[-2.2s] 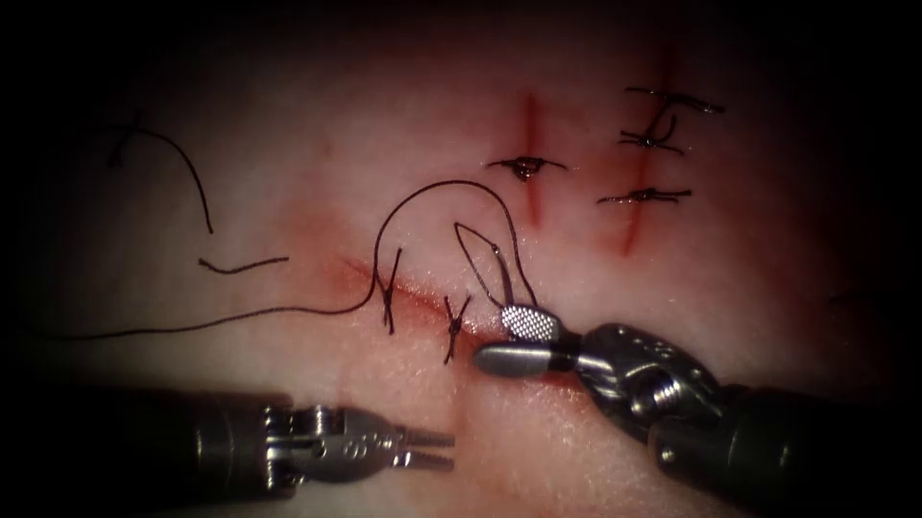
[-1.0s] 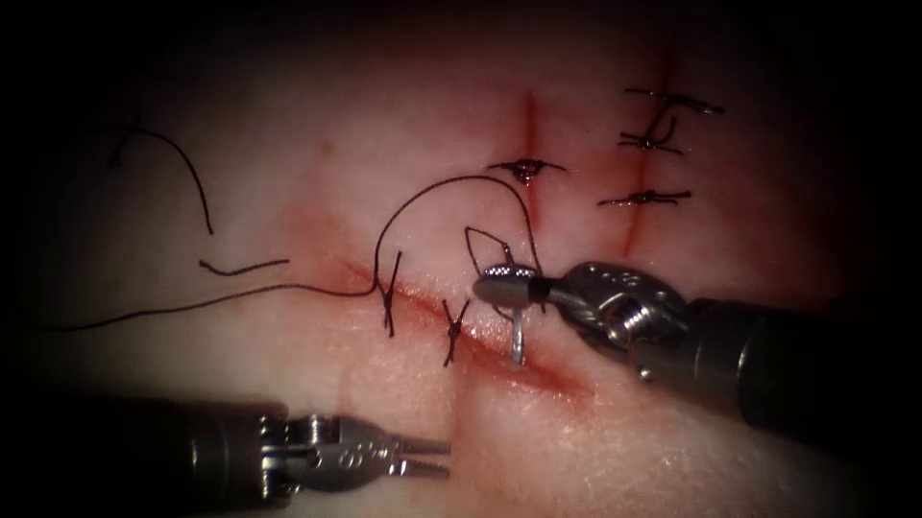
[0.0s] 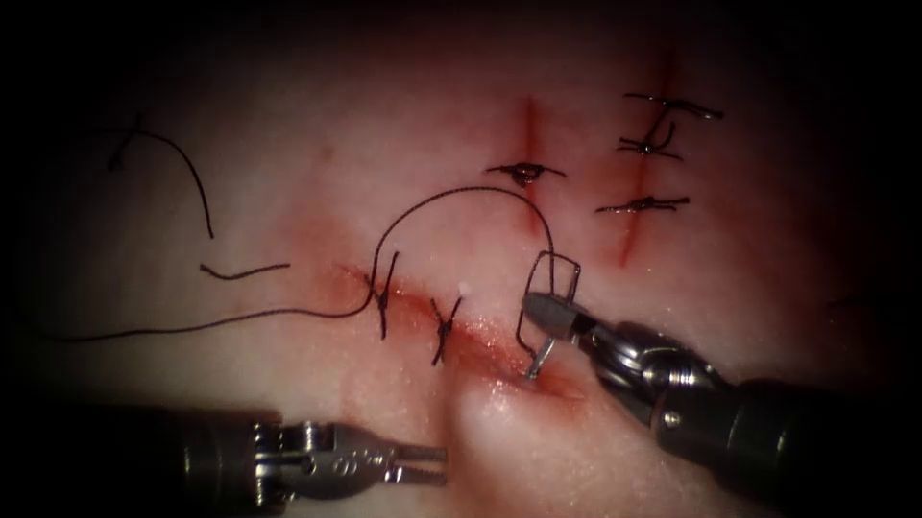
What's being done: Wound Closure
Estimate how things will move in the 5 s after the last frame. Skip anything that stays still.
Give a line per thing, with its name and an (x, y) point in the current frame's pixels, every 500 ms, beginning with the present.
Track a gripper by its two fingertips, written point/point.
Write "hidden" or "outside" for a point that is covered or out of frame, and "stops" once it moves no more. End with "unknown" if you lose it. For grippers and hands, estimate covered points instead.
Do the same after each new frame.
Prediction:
curved suture needle: (555, 332) (545, 344) (526, 354) (506, 381) (473, 403) (494, 340) (510, 300) (514, 297) stops
long black suture thread: (331, 266) (326, 270) (318, 276) (310, 292) (307, 295) (315, 272) (321, 258) stops
short black thread offcut: (244, 272) (241, 275) (238, 278) (233, 285) (233, 289) (238, 277) (242, 268) stops
left gripper: (447, 455)/(447, 479) (445, 459)/(445, 482) (438, 462)/(439, 486) (431, 469)/(432, 494) (438, 470)/(441, 494) (436, 453)/(437, 478) (452, 420)/(452, 444) (470, 378)/(470, 400) (462, 372)/(462, 392) (468, 377)/(468, 397) (465, 380)/(465, 401)
right gripper: (530, 295)/(523, 304) (520, 308)/(511, 315) (503, 315)/(490, 322) (487, 332)/(470, 340) (464, 381)/(444, 390) (476, 318)/(442, 357) (515, 270)/(478, 324) (543, 250)/(519, 303) (515, 243)/(496, 296) (504, 241)/(485, 293) (490, 255)/(476, 292)

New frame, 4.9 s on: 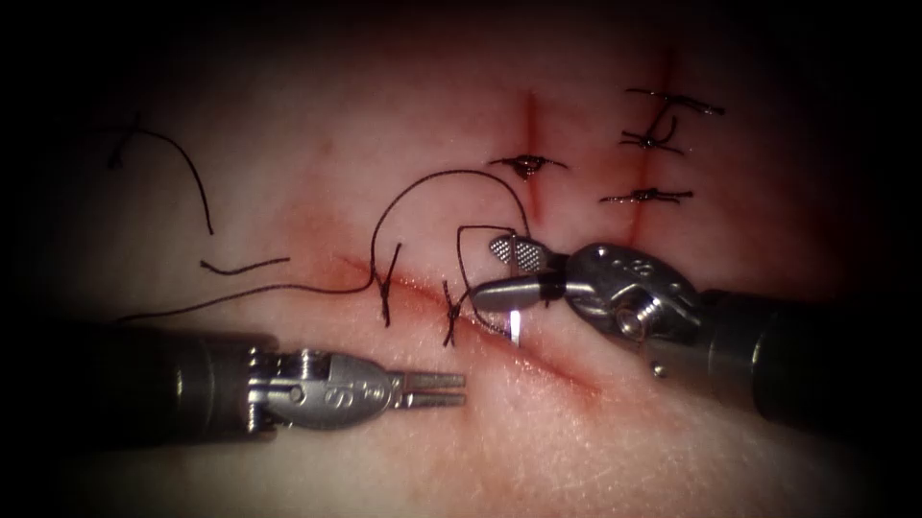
curved suture needle: (516, 296) (535, 309) (560, 325) (550, 341) (528, 372) (499, 412) (492, 419) (500, 401) (530, 354) (530, 353) (519, 393)
long black suture thread: (321, 250) (330, 255) (338, 260) (337, 264) (332, 273) (329, 277) (327, 272) (324, 262) (327, 258) (327, 256) (327, 266)
left gripper: (465, 380)/(465, 400) (467, 380)/(467, 400) (472, 377)/(472, 396) (467, 384)/(467, 403) (458, 395)/(457, 415) (460, 395)/(458, 416) (458, 389)/(456, 413) (452, 380)/(451, 407) (473, 397)/(464, 453) (545, 381)/(523, 455) (529, 426)/(520, 449)
right gripper: (490, 246)/(471, 298) (511, 272)/(502, 287) (547, 284)/(537, 294) (542, 294)/(528, 303) (524, 312)/(508, 322) (503, 348)/(483, 358) (491, 355)/(467, 370) (487, 341)/(457, 363) (614, 252)/(595, 279) (635, 288)/(624, 321) (622, 325)/(614, 396)

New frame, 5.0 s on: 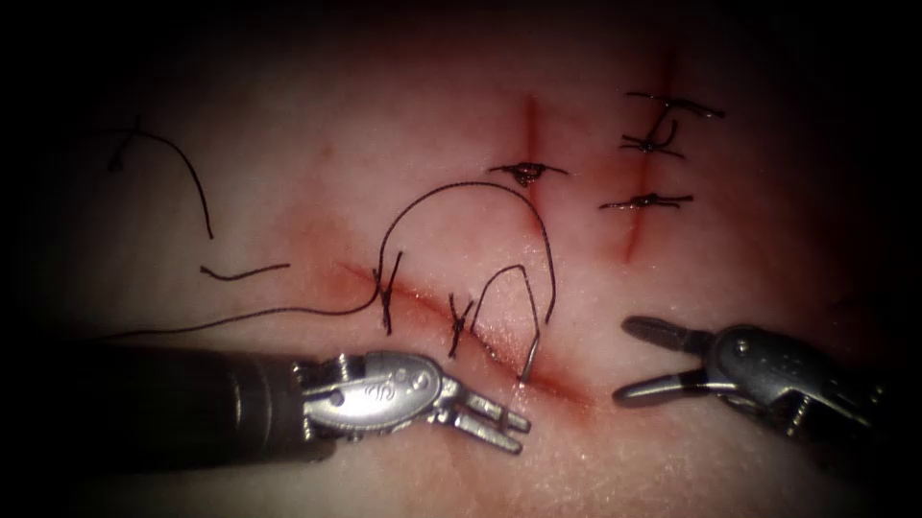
curved suture needle: (519, 393) (489, 412) (453, 424) (420, 456) (402, 451) (383, 445) (369, 432) (370, 391) (362, 392) (257, 294) (260, 275)
long black suture thread: (327, 266) (322, 267) (317, 266) (318, 271) (320, 278) (323, 286) (328, 297) (340, 324) (349, 321) (350, 314) (352, 304)
left gripper: (529, 426)/(520, 449) (510, 417)/(501, 436) (480, 425)/(471, 441) (445, 459)/(432, 480) (413, 463)/(401, 490) (381, 468)/(370, 501) (357, 463)/(348, 500) (364, 420)/(362, 453) (328, 422)/(327, 454) (219, 325)/(219, 354) (225, 304)/(225, 333)
right gripper: (622, 325)/(614, 396) (563, 384)/(560, 469) (510, 404)/(502, 493) (470, 389)/(459, 465) (485, 393)/(477, 446) (501, 397)/(494, 427) (513, 400)/(509, 411) outside outside (521, 482)/(519, 511) (507, 414)/(504, 477)

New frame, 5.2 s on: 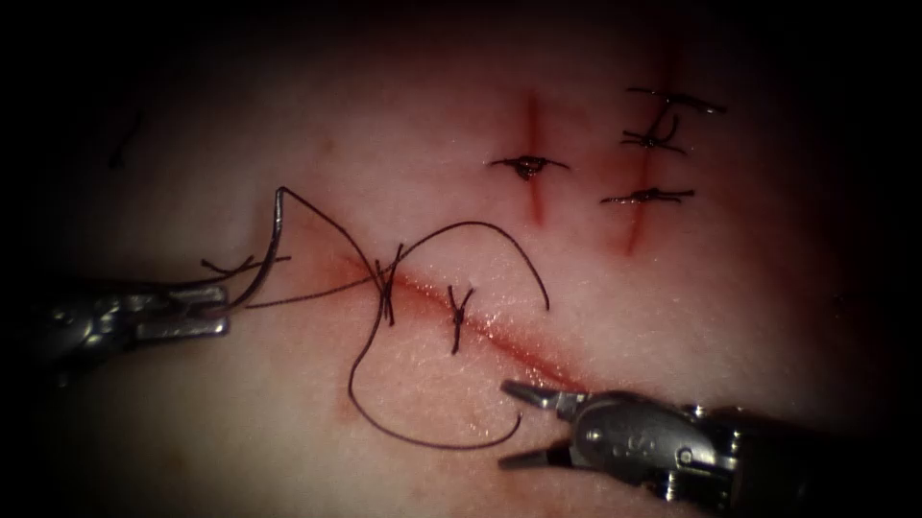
curved suture needle: (261, 268) (241, 264) (221, 260) (161, 232) (120, 204) (130, 203) (136, 204) (142, 205) (122, 192) (128, 191) (132, 192)
long black suture thread: (353, 299) (346, 289) (339, 279) (326, 266) (319, 259) (322, 256) (341, 257) (371, 263) (371, 265) (370, 265) (366, 278)
short black thread offcut: (245, 265) (245, 265) (245, 265) (246, 263) (246, 262) (247, 261) (248, 257) (248, 250) (242, 233) stops
left gripper: (228, 295)/(228, 325) (206, 293)/(207, 322) (184, 292)/(187, 319) (127, 263)/(130, 284) (92, 229)/(96, 248) (102, 224)/(107, 245) (110, 223)/(114, 246) (117, 223)/(122, 247) (94, 213)/(99, 235) (103, 212)/(109, 235) (108, 212)/(113, 235)
right gripper: (501, 387)/(498, 463) outside outside outside (505, 427)/(505, 478) (506, 398)/(503, 438) outside outside (517, 465)/(522, 516) (505, 394)/(514, 469) outside

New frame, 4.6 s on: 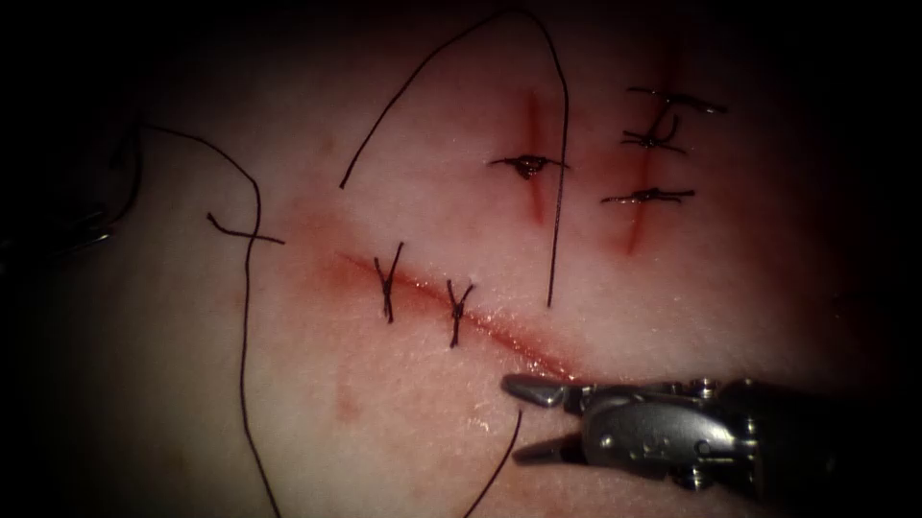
long black suture thread: (370, 265) (365, 282) (360, 299) (353, 309) (348, 309) (342, 312) (327, 328) (318, 334) (311, 340) stops
left gripper: (105, 211)/(111, 235) (109, 212)/(114, 235) (112, 213)/(116, 236) (114, 213)/(118, 236) (114, 213)/(118, 236) (114, 212)/(118, 235) (116, 213)/(120, 237) (118, 214)/(123, 239) (118, 214)/(124, 239) (114, 208)/(130, 245) (103, 195)/(144, 260)
right gripper: (501, 383)/(511, 456) outside outside outside (487, 455)/(505, 496) (497, 408)/(504, 442) outside outside outside outside outside

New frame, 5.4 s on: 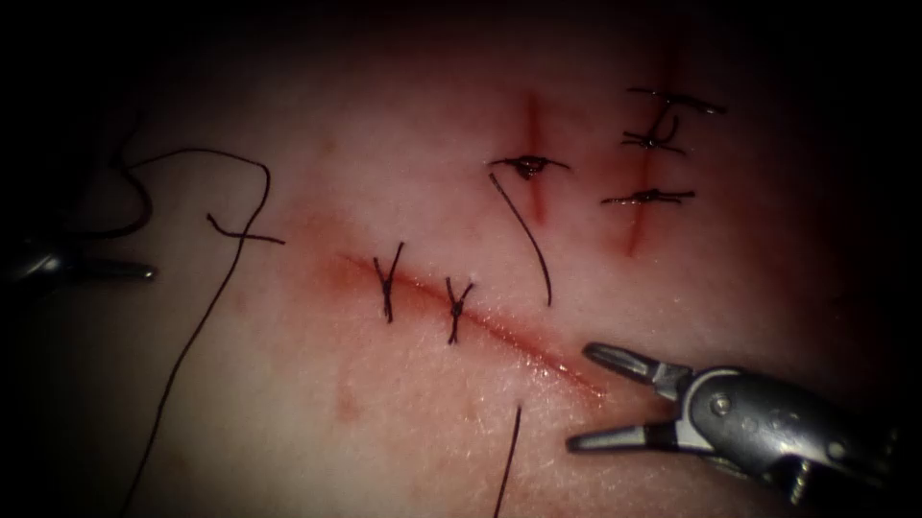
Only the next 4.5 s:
curved suture needle: (130, 216) (131, 312) stops
left gripper: (95, 184)/(156, 272) outside (124, 354)/(170, 515) (352, 429)/(376, 516) (418, 502)/(439, 516) outside (442, 448)/(448, 462) (461, 422)/(466, 436) (436, 403)/(467, 469) (390, 413)/(455, 516)
right gripper: (585, 351)/(566, 445) (572, 375)/(556, 466) (568, 382)/(553, 473) (573, 389)/(558, 478) (567, 392)/(553, 481) (565, 401)/(551, 492) (539, 393)/(525, 483) (503, 374)/(491, 433) (511, 361)/(505, 373) (540, 316)/(534, 327)

